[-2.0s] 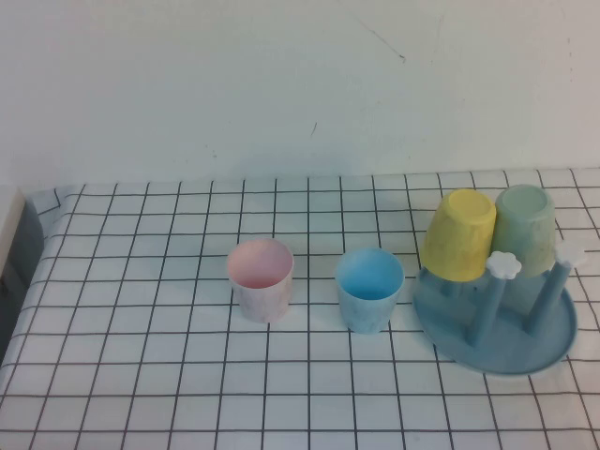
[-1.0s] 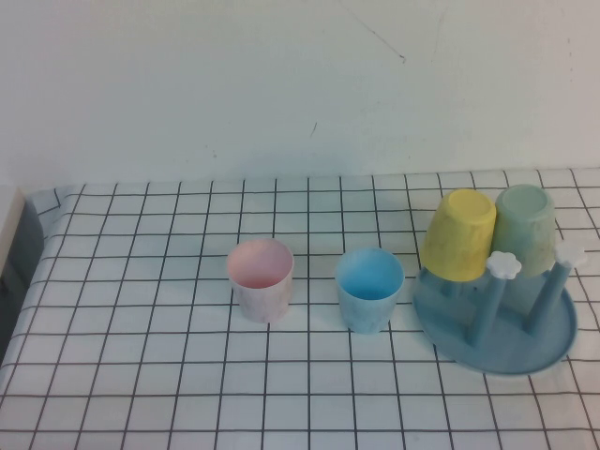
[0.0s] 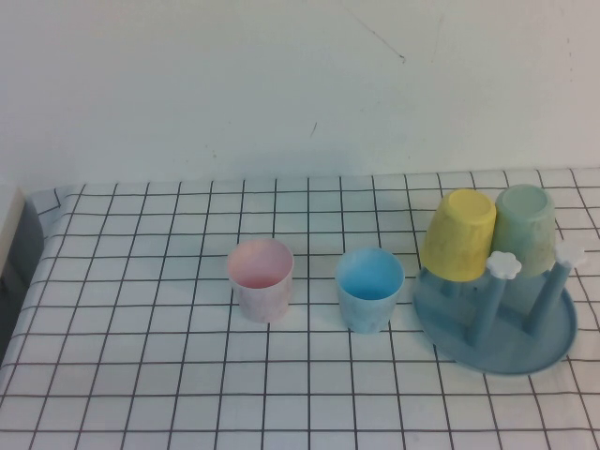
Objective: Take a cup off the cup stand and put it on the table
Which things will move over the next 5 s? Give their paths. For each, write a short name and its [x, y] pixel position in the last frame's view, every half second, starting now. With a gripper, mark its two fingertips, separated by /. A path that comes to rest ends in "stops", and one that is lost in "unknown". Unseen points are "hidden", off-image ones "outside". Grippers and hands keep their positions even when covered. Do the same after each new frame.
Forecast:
green cup: [524, 231] [524, 231] [524, 231] [524, 231] [524, 231] [525, 226] [530, 197] [537, 99] [372, 128] [159, 247] [105, 299]
robot's left gripper: outside outside outside outside [4, 396]/[4, 396] [6, 396]/[6, 396] [7, 395]/[7, 395] [47, 385]/[47, 385] [86, 307]/[88, 303] [92, 320]/[95, 296] [94, 310]/[94, 305]
robot's right gripper: outside outside outside [567, 188]/[589, 149] [512, 209]/[523, 166] [509, 237]/[518, 196] [520, 193]/[526, 158] [535, 95]/[549, 48] [386, 112]/[392, 86] [197, 220]/[192, 178] [147, 280]/[144, 236]

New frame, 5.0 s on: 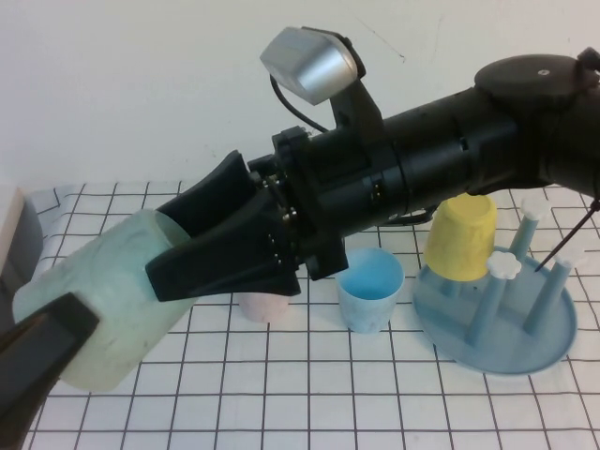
green cup: [105, 299] [97, 309] [153, 280] [261, 292] [274, 334] [286, 348] stops
robot's left gripper: [94, 310]/[94, 305] [104, 310]/[104, 311] [165, 288]/[166, 288] [278, 303]/[279, 304] [300, 341]/[301, 341] [305, 321]/[329, 338] [268, 207]/[270, 208] [140, 203]/[140, 203] [98, 242]/[98, 242] [94, 238]/[95, 238] [27, 242]/[27, 242]
robot's right gripper: [147, 280]/[144, 236] [242, 51]/[242, 38] [411, 142]/[412, 141] [590, 159]/[591, 159] outside outside outside outside outside outside outside

